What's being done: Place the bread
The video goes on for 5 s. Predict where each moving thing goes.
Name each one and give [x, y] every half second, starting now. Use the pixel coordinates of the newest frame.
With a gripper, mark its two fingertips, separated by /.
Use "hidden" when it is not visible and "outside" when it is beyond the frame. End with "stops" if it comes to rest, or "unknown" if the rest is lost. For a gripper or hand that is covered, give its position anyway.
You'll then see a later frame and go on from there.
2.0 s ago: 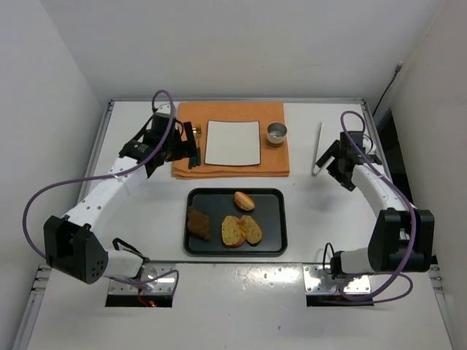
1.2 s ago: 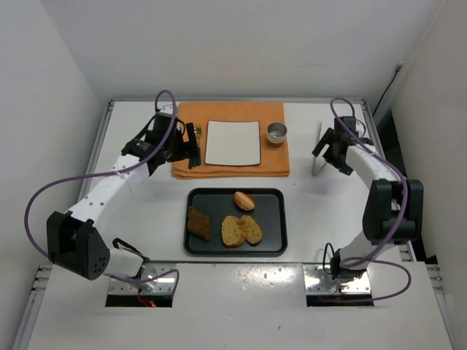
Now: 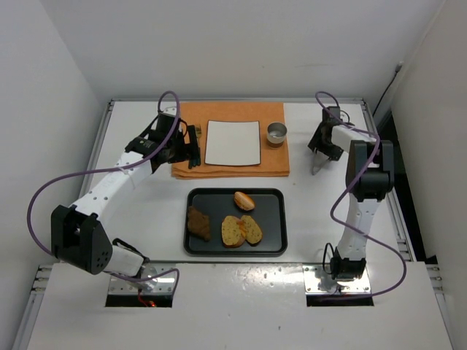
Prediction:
metal tongs: [323, 148] [316, 165] [309, 182] [287, 198] [271, 203] [266, 204] [256, 178] [235, 144] [233, 144] [230, 168] [227, 192]
small oval bread roll: [244, 201] [244, 201] [244, 201] [244, 201] [244, 201] [243, 198] [232, 163] [223, 129] stops
robot's left gripper: [172, 157]/[197, 153] [172, 157]/[197, 153] [171, 153]/[197, 148] [173, 152]/[198, 148] [168, 157]/[194, 151] [168, 156]/[194, 150] [164, 154]/[189, 148] [159, 153]/[184, 144] [158, 154]/[183, 145] [154, 153]/[178, 144] [148, 152]/[173, 142]
robot's right gripper: [316, 151]/[331, 159] [328, 146]/[334, 150] [312, 179]/[322, 182] [283, 210]/[292, 210] [270, 209]/[282, 206] [266, 214]/[276, 210] [256, 184]/[264, 181] [235, 149]/[242, 147] [232, 150]/[244, 148] [235, 143]/[249, 140] [229, 185]/[242, 179]

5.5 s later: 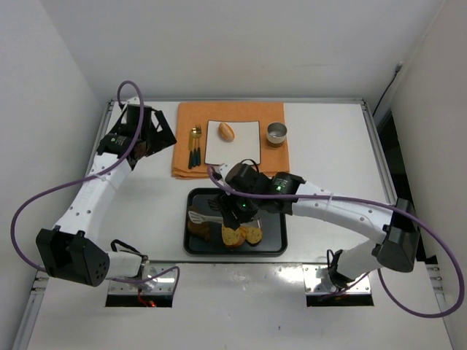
metal tongs: [223, 218] [219, 223] [219, 220] [232, 194] [254, 156] [251, 137] [248, 140] [253, 139] [279, 155] [319, 167] [321, 151]
dark brown croissant: [198, 223] [198, 223] [201, 216] [216, 178] [247, 136] hidden hidden [247, 131] stops
robot's left gripper: [146, 150]/[171, 139] [147, 152]/[172, 141] [148, 154]/[173, 143] [149, 155]/[173, 145] [149, 155]/[173, 145] [149, 155]/[173, 144] [149, 155]/[173, 144] [149, 155]/[173, 144] [152, 156]/[176, 146] [155, 156]/[179, 146] [158, 157]/[181, 148]
robot's right gripper: [226, 224]/[237, 213] [222, 231]/[234, 219] [221, 233]/[230, 224] [231, 218]/[239, 211] [254, 159]/[265, 157] [250, 140]/[260, 138] [246, 145]/[259, 143] [248, 138]/[262, 135] [280, 164]/[293, 162] [313, 172]/[327, 173] [317, 156]/[333, 161]

